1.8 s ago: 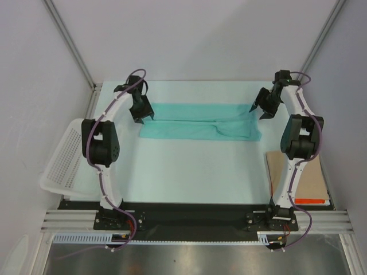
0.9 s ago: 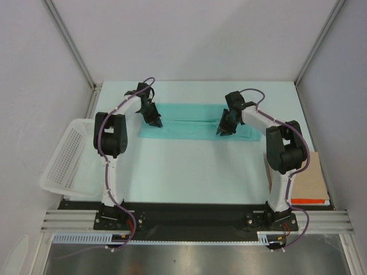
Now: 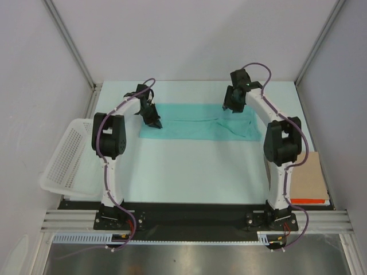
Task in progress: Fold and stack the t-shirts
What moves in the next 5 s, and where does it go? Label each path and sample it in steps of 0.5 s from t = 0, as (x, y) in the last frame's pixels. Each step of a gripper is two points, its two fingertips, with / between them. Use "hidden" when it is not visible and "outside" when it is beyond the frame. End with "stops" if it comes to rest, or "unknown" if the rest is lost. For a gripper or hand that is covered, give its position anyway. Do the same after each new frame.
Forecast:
robot's left gripper: (161, 128)/(162, 127) (160, 134)/(161, 134) (160, 129)/(161, 128) (155, 120)/(156, 119) (155, 126)/(156, 126) (155, 122)/(156, 122) (156, 128)/(157, 127) (157, 129)/(158, 128) (158, 121)/(159, 120) (163, 112)/(167, 111) (161, 120)/(172, 119)
robot's right gripper: (226, 110)/(234, 112) (233, 123)/(239, 125) (223, 119)/(224, 119) (217, 127)/(217, 127) (216, 128)/(216, 129) (220, 108)/(232, 118) (226, 113)/(236, 125) (228, 116)/(237, 128) (232, 116)/(243, 126) (234, 110)/(247, 119) (223, 96)/(236, 104)

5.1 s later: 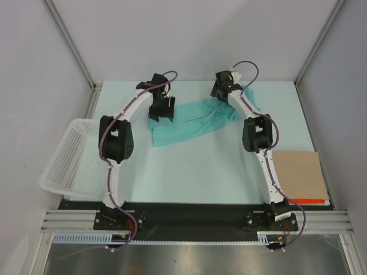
teal t-shirt: (201, 119) (198, 122) (196, 126) (194, 131) (198, 142) (201, 151) stops
robot's left gripper: (160, 121)/(172, 121) (156, 124)/(169, 126) (156, 129)/(168, 129) (160, 158)/(171, 158) (187, 190)/(203, 191) (163, 167)/(176, 164) (151, 172)/(161, 169) (150, 178)/(160, 175) (153, 185)/(160, 182) (157, 185)/(157, 185) (159, 187)/(159, 187)
robot's right gripper: (217, 96)/(231, 102) (224, 91)/(241, 96) (233, 104)/(252, 111) (235, 122)/(253, 129) (238, 115)/(254, 123) (231, 104)/(241, 109) (230, 102)/(238, 106) (230, 99)/(235, 102) (230, 103)/(233, 104) (234, 104)/(234, 104) (240, 104)/(241, 104)

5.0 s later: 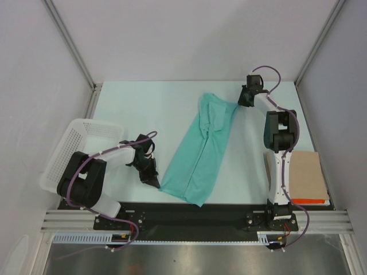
teal t-shirt: (202, 151) (202, 152) (202, 152) (202, 152) (202, 152) (204, 149) (206, 143) (208, 140) stops
robot's left gripper: (159, 187)/(159, 187) (158, 187)/(158, 187) (154, 177)/(159, 176) (201, 190)/(207, 194) (198, 186)/(205, 189) (168, 160)/(177, 161) (160, 164)/(168, 162) (170, 163)/(177, 163) (172, 165)/(177, 165) (172, 170)/(177, 170) (172, 170)/(177, 170)
robot's right gripper: (241, 104)/(241, 104) (243, 106)/(250, 108) (239, 102)/(244, 105) (237, 103)/(242, 105) (237, 103)/(241, 105) (239, 105)/(239, 105) (235, 90)/(238, 93) (232, 85)/(239, 91) (202, 83)/(210, 85) (208, 87)/(211, 88) (206, 90)/(208, 91)

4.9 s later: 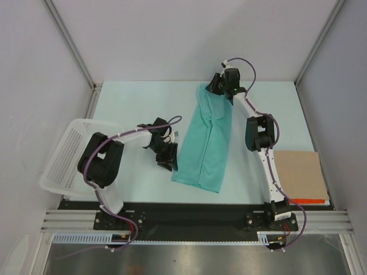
robot's right gripper: (206, 89)/(209, 90) (205, 95)/(208, 96) (204, 90)/(207, 90) (202, 92)/(205, 92) (202, 94)/(205, 95) (202, 98)/(205, 99) (208, 97)/(208, 97) (213, 96)/(214, 96) (217, 97)/(219, 97) (218, 93)/(223, 94) (207, 105)/(208, 105)

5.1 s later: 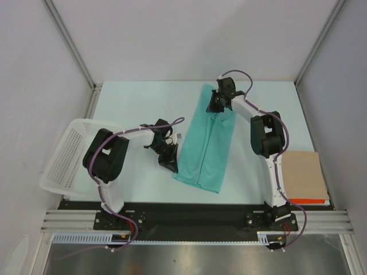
teal t-shirt: (208, 139) (208, 139) (208, 140) (210, 141) (214, 144) (214, 145) (214, 145) (214, 145) (214, 143) (214, 133) (213, 128)
robot's left gripper: (178, 172)/(178, 172) (177, 174)/(177, 174) (177, 175)/(177, 175) (178, 177)/(178, 177) (191, 187)/(191, 187) (188, 190)/(192, 189) (188, 190)/(192, 189) (191, 191)/(195, 190) (192, 193)/(192, 193) (199, 153)/(199, 153) (194, 140)/(194, 140)
robot's right gripper: (208, 110)/(208, 110) (216, 114)/(216, 114) (213, 99)/(219, 100) (213, 109)/(226, 113) (230, 145)/(242, 151) (238, 186)/(246, 191) (237, 194)/(245, 199) (235, 191)/(242, 196) (236, 194)/(236, 194) (236, 158)/(236, 158) (234, 137)/(234, 137)

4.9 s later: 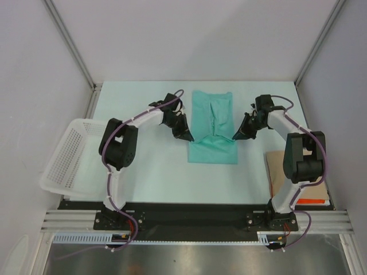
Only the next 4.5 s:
robot's left gripper: (193, 140)/(193, 140) (196, 134)/(196, 134) (196, 129)/(196, 129) (184, 123)/(191, 120) (204, 139)/(205, 139) (200, 133)/(200, 133) (198, 125)/(199, 125) (204, 143)/(205, 143) (195, 145)/(196, 144) (188, 154)/(190, 153)
robot's right gripper: (234, 139)/(234, 139) (234, 132)/(234, 132) (233, 129)/(233, 129) (236, 119)/(242, 123) (217, 130)/(217, 130) (222, 124)/(222, 124) (233, 109)/(233, 109) (227, 133)/(227, 133) (230, 134)/(230, 134) (237, 148)/(237, 148)

